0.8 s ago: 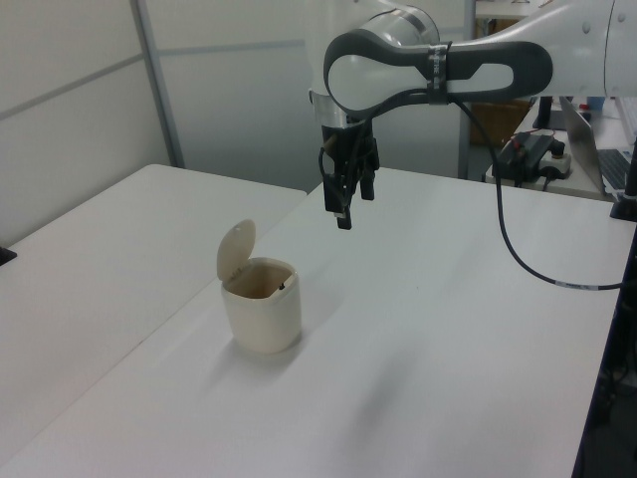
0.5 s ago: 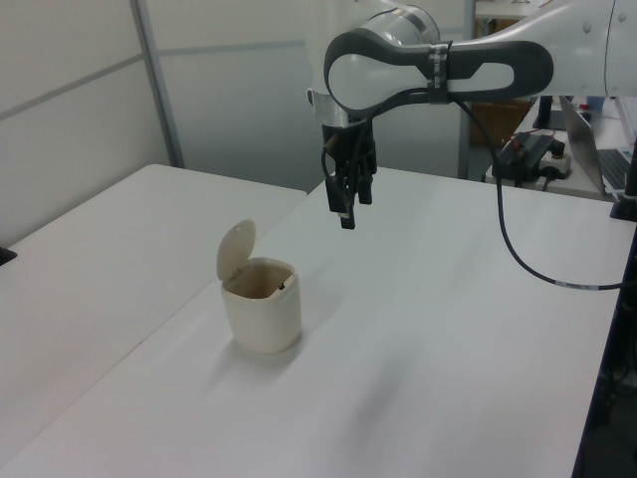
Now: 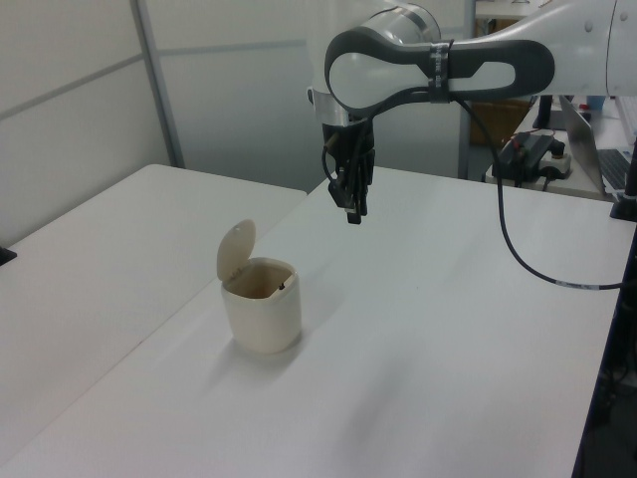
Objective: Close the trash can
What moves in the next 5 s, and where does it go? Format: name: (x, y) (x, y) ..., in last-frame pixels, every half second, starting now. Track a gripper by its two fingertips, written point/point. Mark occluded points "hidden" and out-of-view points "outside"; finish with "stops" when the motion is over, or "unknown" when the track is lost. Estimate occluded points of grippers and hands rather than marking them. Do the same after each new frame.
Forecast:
cream trash can lid: (236, 250) (236, 250) (236, 250) (237, 250) (242, 253) (253, 268) (260, 278) stops
gripper: (362, 213)/(355, 222) (335, 206)/(333, 208) (259, 188)/(258, 189) (229, 210)/(229, 210) (244, 230)/(243, 230) (262, 256)/(262, 257) (271, 283)/(271, 283) (292, 269)/(292, 269) (338, 235)/(338, 236) (357, 224)/(347, 236) (362, 212)/(341, 238)

